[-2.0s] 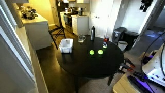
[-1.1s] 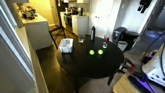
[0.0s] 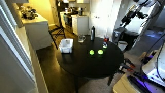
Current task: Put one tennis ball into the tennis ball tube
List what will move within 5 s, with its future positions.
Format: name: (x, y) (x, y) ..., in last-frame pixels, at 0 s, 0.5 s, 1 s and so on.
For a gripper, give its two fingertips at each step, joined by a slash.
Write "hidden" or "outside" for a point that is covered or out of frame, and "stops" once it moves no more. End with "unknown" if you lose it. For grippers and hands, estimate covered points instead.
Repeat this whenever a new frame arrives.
gripper: (124, 28)/(121, 26) (115, 32)/(111, 31) (109, 35)/(105, 34) (108, 35)/(104, 35) (107, 35)/(104, 35) (105, 38)/(102, 38) (102, 43)/(98, 43) (98, 46)/(95, 47) (95, 48)/(92, 49) (94, 51)/(90, 52) (93, 51)/(90, 52)

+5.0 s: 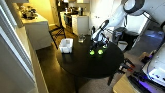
yellow-green tennis ball: (92, 52) (91, 52) (90, 46) (93, 38) (100, 35) (107, 33) (111, 33) (109, 33) (110, 35) (109, 34) (107, 36)
gripper: (93, 51)/(90, 52) (93, 51)/(90, 52) (90, 46)/(88, 46) (94, 38)/(91, 38) (100, 32)/(98, 33) (108, 32)/(105, 32) (112, 32)/(110, 32) (110, 32)/(107, 33) (112, 34)/(109, 34) (110, 33)/(107, 33) (109, 35)/(106, 35)

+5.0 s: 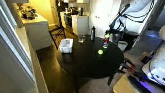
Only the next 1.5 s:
yellow-green tennis ball: (107, 36) (106, 44) stops

